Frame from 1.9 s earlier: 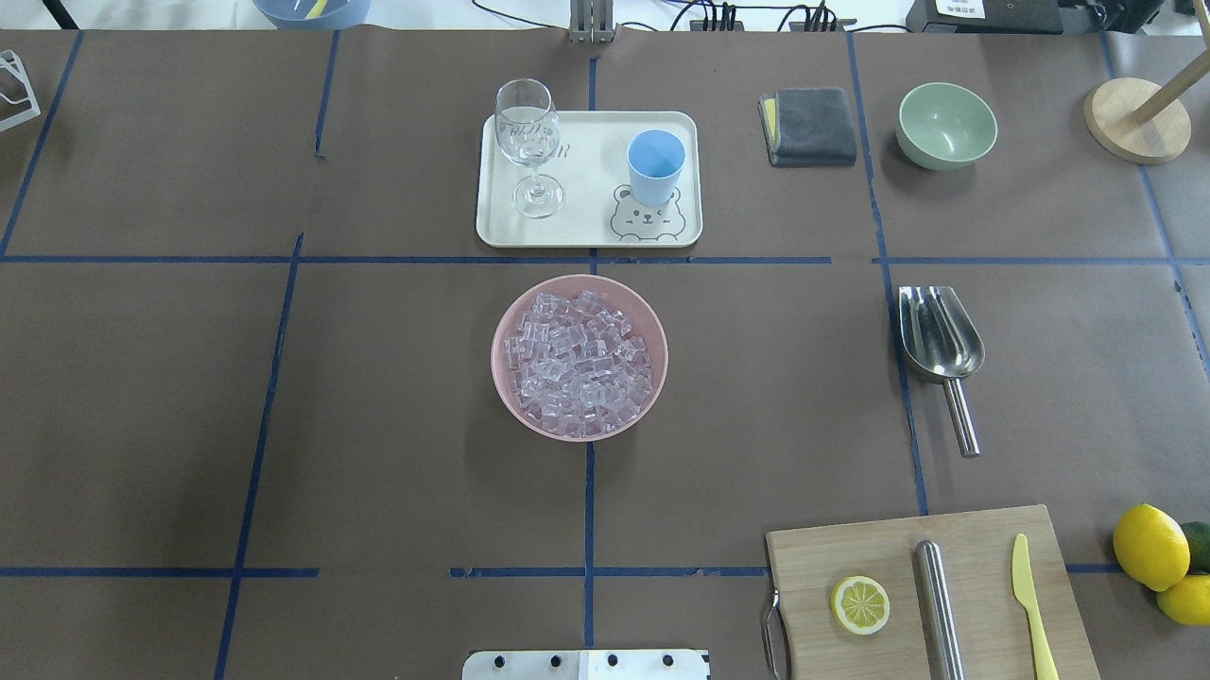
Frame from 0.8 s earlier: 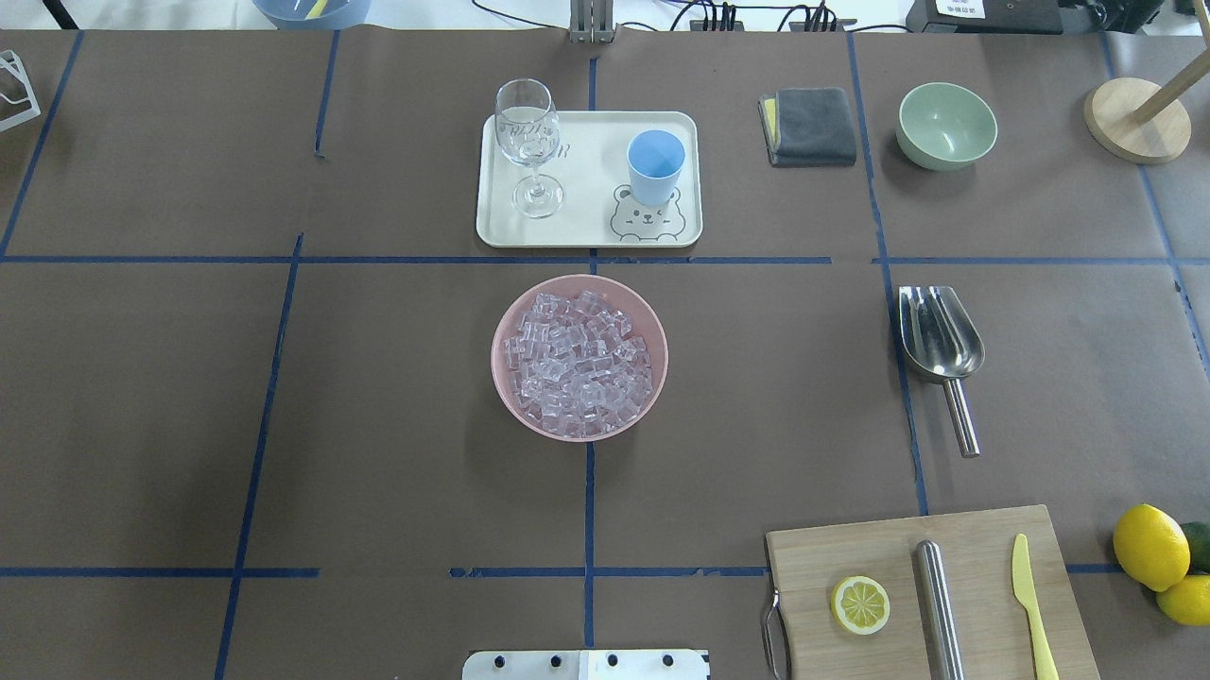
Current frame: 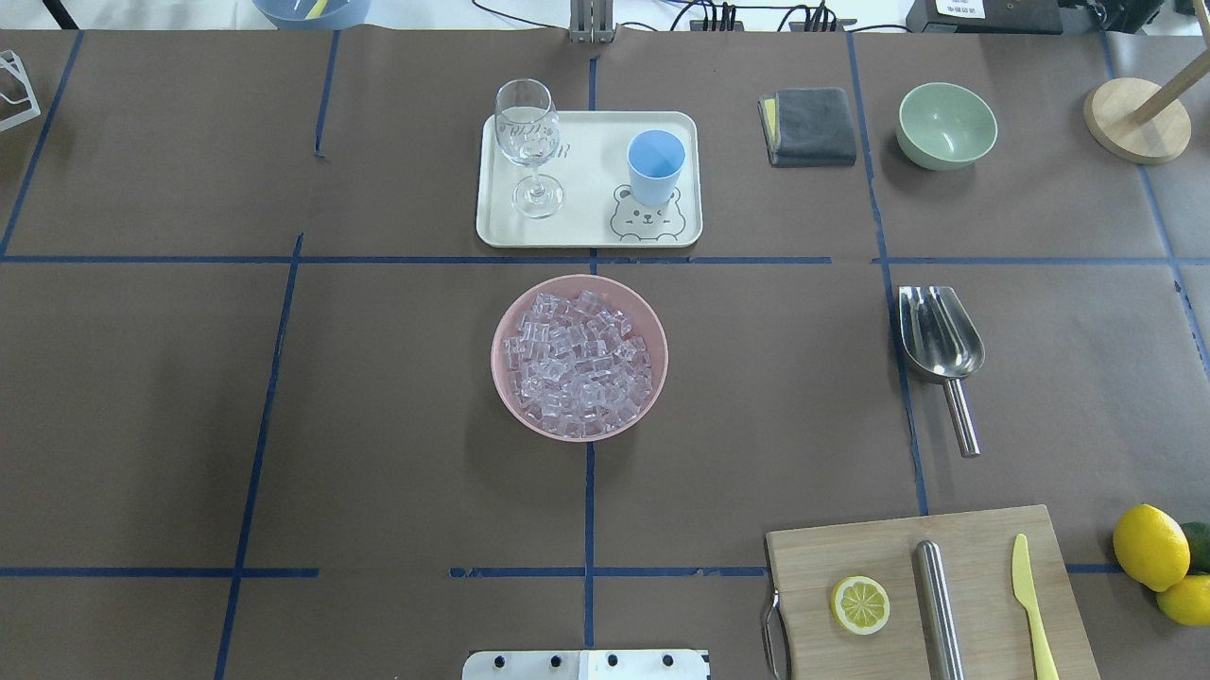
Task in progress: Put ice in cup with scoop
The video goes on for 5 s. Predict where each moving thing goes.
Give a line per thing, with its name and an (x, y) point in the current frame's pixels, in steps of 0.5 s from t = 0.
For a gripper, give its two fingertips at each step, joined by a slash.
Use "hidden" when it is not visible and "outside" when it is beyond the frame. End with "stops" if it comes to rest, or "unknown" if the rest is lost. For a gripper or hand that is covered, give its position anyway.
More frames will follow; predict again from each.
robot's left gripper: outside (12, 166)/(48, 222) (243, 242)/(258, 304) (408, 311)/(417, 378) (457, 337)/(457, 405) (474, 335)/(473, 402) (489, 338)/(489, 405) (498, 347)/(498, 414) stops
robot's right gripper: outside outside outside outside outside outside outside outside (1101, 293)/(1171, 288) (1002, 360)/(1074, 359) (936, 417)/(1007, 416)

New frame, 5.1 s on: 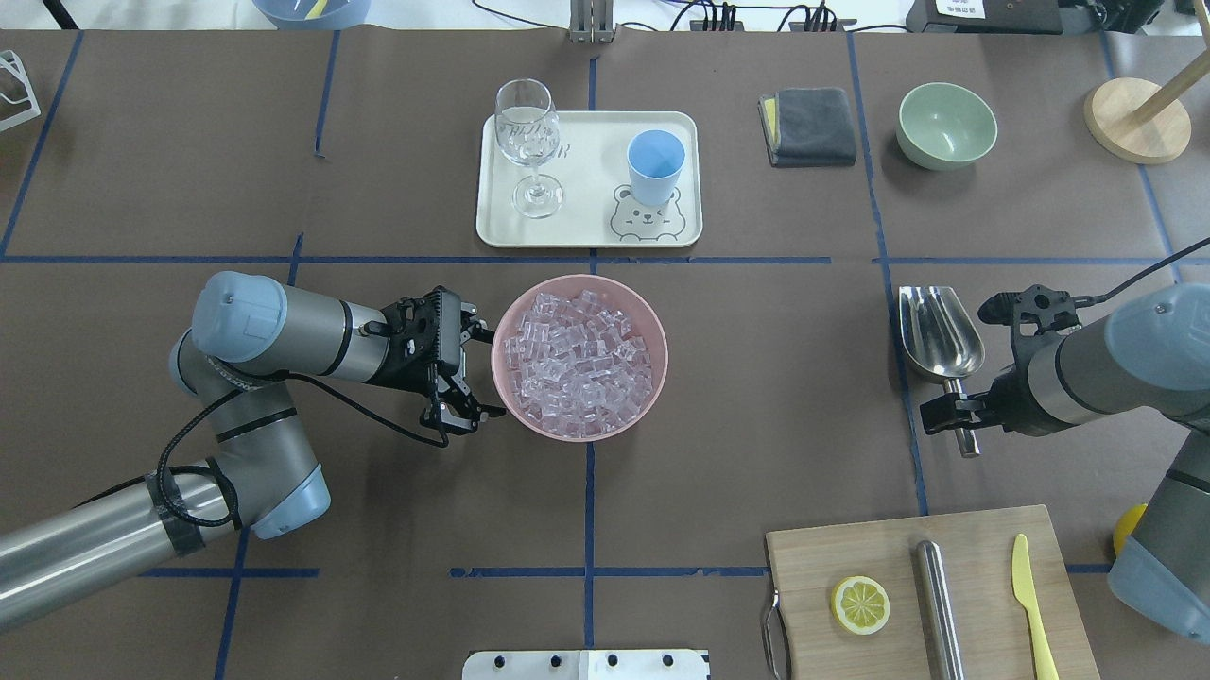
metal ice scoop: (943, 349) (942, 349) (939, 349) (929, 340) (899, 323) (855, 293) (791, 293) (749, 330) (681, 356) (660, 368) (646, 370)
robot's right gripper: (927, 426)/(998, 424) (924, 436)/(983, 433) (941, 438)/(957, 437) (937, 433)/(953, 432) (933, 417)/(948, 410) (939, 359)/(947, 343) (898, 344)/(905, 326) (864, 377)/(872, 357) (776, 408)/(786, 389) (755, 424)/(765, 404) (751, 431)/(761, 412)

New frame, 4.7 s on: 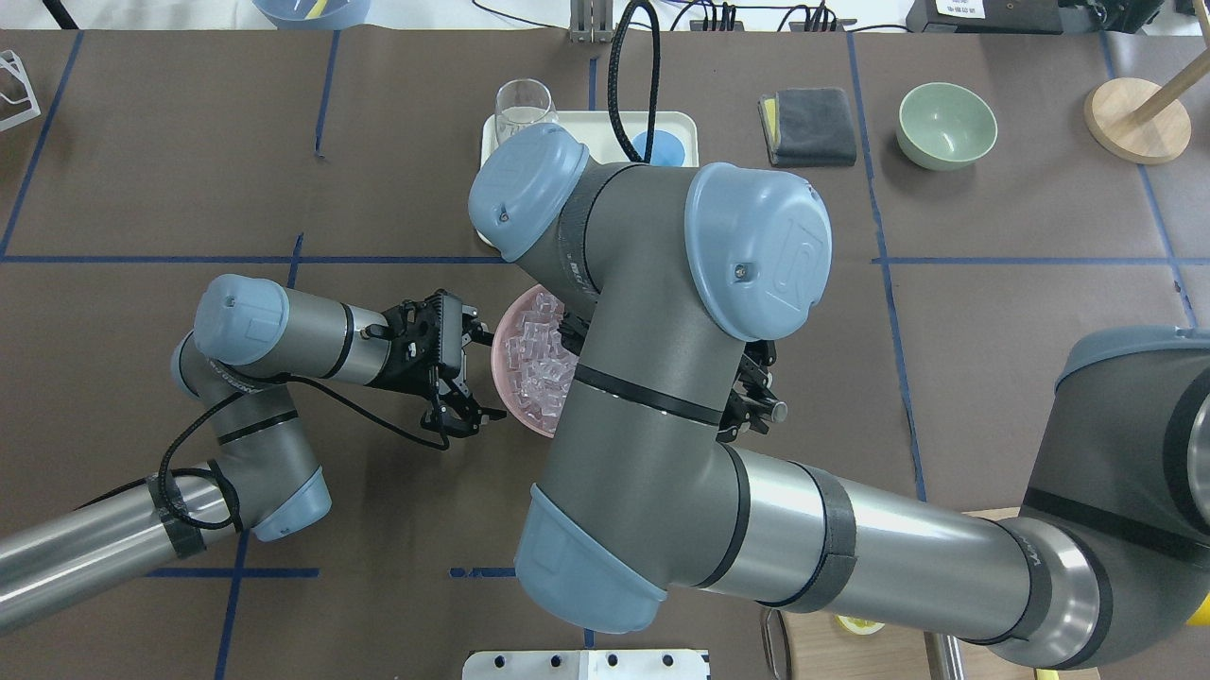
metal ice scoop: (658, 370) (636, 370) (615, 368) (602, 368) (599, 374) (599, 383) (601, 387) (614, 365) (629, 329) (644, 295) (671, 256)
robot's right gripper: (758, 428)/(768, 409) (737, 430)/(747, 410) (705, 418)/(714, 399) (685, 418)/(693, 400) (690, 422)/(698, 405) (696, 429)/(704, 413) (708, 436)/(715, 420) (704, 433)/(712, 416) (711, 409)/(719, 392) (743, 368)/(753, 352) (777, 321)/(789, 307)

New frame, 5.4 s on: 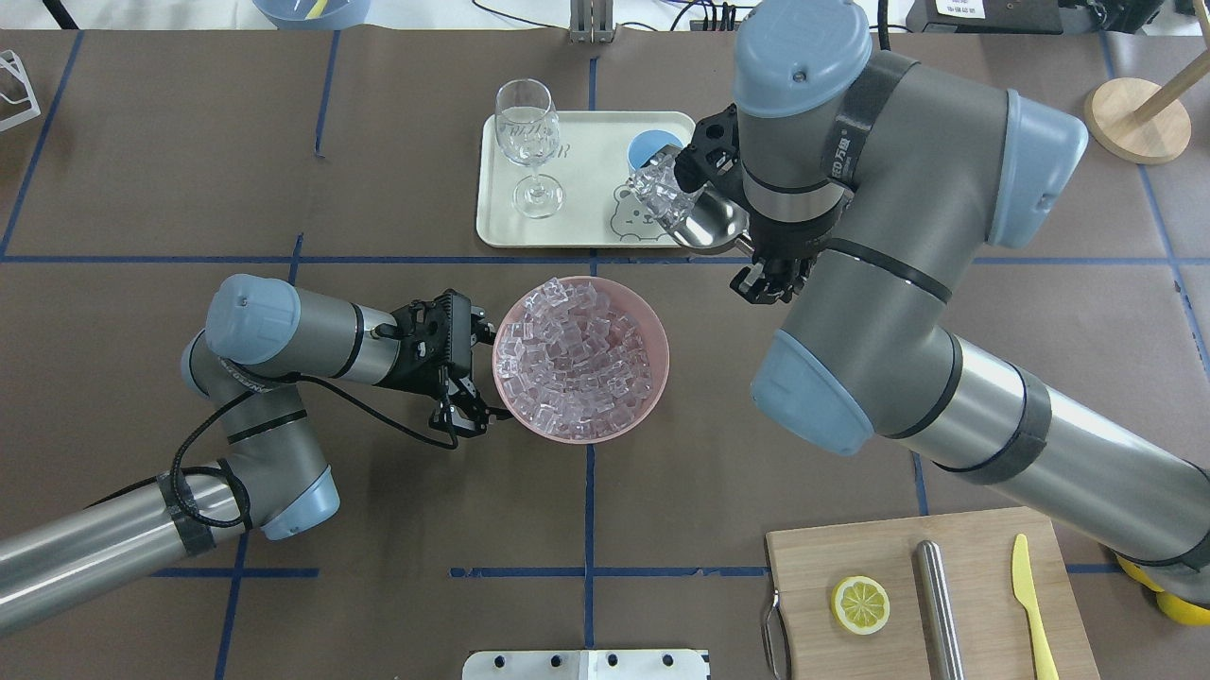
metal ice scoop: (701, 210) (710, 186) (727, 176) (734, 161) hidden hidden hidden hidden hidden hidden hidden
robot's right gripper: (778, 285)/(791, 272) (780, 256)/(793, 244) (794, 245)/(807, 232) (807, 234)/(820, 220) (808, 220)/(821, 205) (811, 213)/(824, 198) (805, 206)/(817, 191) (805, 205)/(817, 190) (805, 206)/(817, 191) (806, 206)/(818, 191) (824, 206)/(838, 192)

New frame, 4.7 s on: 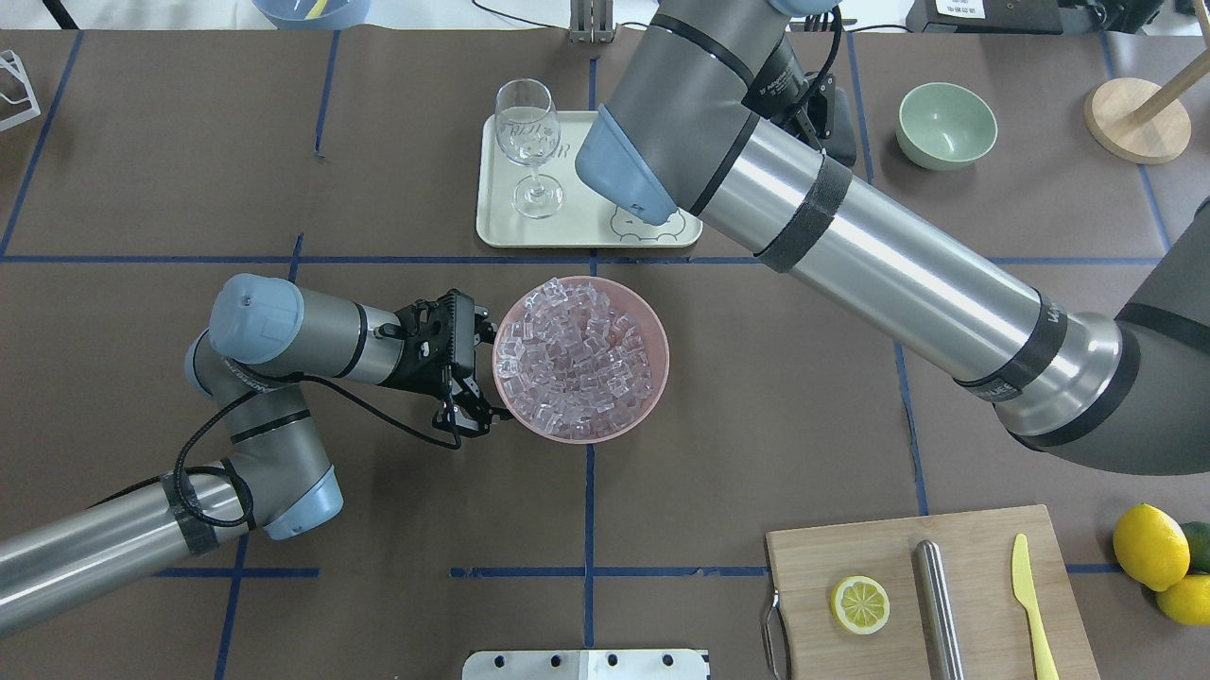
metal ice scoop: hidden (819, 151) (869, 208) (927, 272) (976, 332) (961, 366) stops
robot's left gripper: (510, 351)/(510, 417) (510, 350)/(511, 417) (510, 350)/(511, 417) (511, 351)/(511, 418) (511, 352)/(511, 419) (513, 356)/(513, 423) (515, 355)/(516, 422) (515, 355)/(517, 422) (507, 353)/(509, 419) (459, 304)/(465, 371) (320, 209)/(337, 272)
robot's right gripper: (805, 204)/(817, 190) (870, 225)/(885, 212) (979, 309)/(998, 301) (1001, 371)/(1020, 367) (983, 434)/(1001, 432) (971, 470)/(989, 468) (959, 467)/(977, 466) (937, 463)/(989, 461) (933, 385)/(1009, 383) (1067, 307)/(1140, 288) outside

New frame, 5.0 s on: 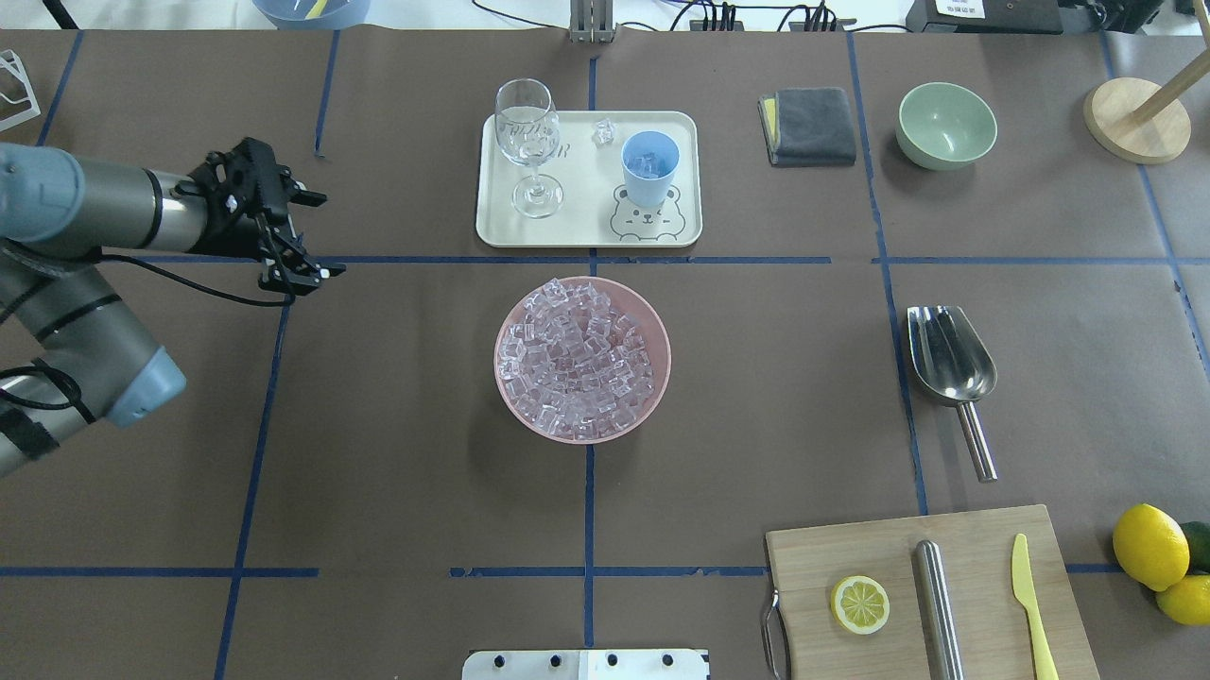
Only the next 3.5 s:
robot's left gripper: (320, 209)/(337, 272) (100, 128)/(136, 180) outside outside outside outside outside outside

